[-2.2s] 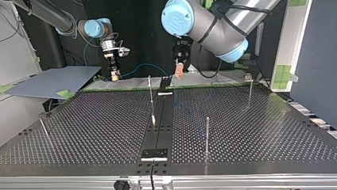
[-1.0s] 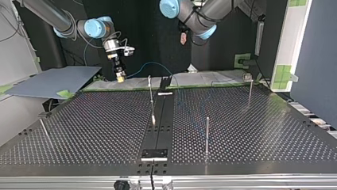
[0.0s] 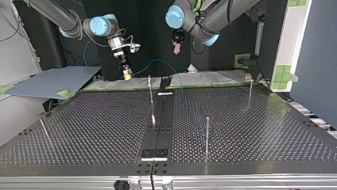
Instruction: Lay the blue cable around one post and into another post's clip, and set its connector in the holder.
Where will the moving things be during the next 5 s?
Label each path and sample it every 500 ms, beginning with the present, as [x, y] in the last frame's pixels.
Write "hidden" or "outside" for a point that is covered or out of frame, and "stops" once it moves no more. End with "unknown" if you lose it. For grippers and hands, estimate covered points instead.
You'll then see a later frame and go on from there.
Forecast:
robot's left gripper: [177, 44] [174, 48] [169, 53] [164, 58] [160, 62] [161, 66] [157, 69] [152, 74] [156, 73] stops
robot's right gripper: [129, 76] [129, 77] [129, 77] [130, 77] [130, 77] [129, 77] [123, 78] [122, 77] [120, 77] [119, 80] [117, 81]

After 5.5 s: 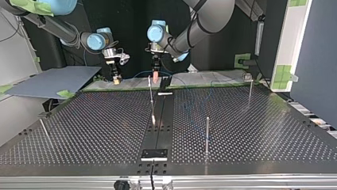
robot's left gripper: [156, 76] [158, 81] [160, 83] [159, 85] [160, 89] [159, 86] [161, 82] [165, 74] [160, 74] [155, 74] [154, 74]
robot's right gripper: [118, 81] [118, 82] [119, 82] [118, 84] [116, 86] stops

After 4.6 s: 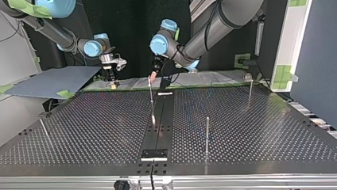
robot's left gripper: [155, 74] [154, 74] [148, 74] [147, 74] [147, 73] [147, 74] [148, 74] [148, 74] [149, 74] [157, 74] [173, 75]

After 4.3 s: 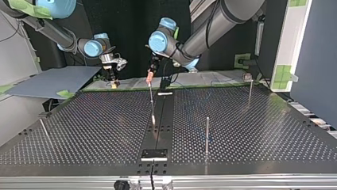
robot's left gripper: [151, 74] [166, 73] [180, 83] [197, 99] [211, 110] [218, 125] [214, 123] [213, 122] [210, 124] stops
robot's right gripper: [116, 85] [116, 85] [117, 85] [117, 84] [117, 83] [116, 83] [116, 83] [117, 83] [117, 83] [115, 86] [109, 88]

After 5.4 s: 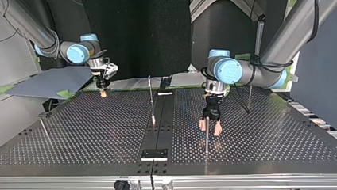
blue cable: [181, 102] [174, 103] [168, 104] [164, 104] [161, 103] stops
robot's right gripper: [106, 92] [91, 100] [79, 107] [63, 104] [42, 106] [39, 104] [38, 104] [42, 105] [41, 107] [42, 108] [41, 110]

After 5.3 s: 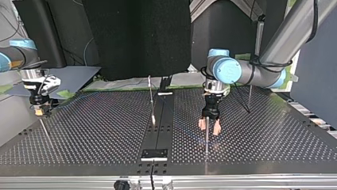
robot's left gripper: [209, 124] [209, 125] [209, 125] [209, 124] [209, 124] [209, 124] [209, 125] [209, 125] [209, 124] [209, 123] [215, 119]

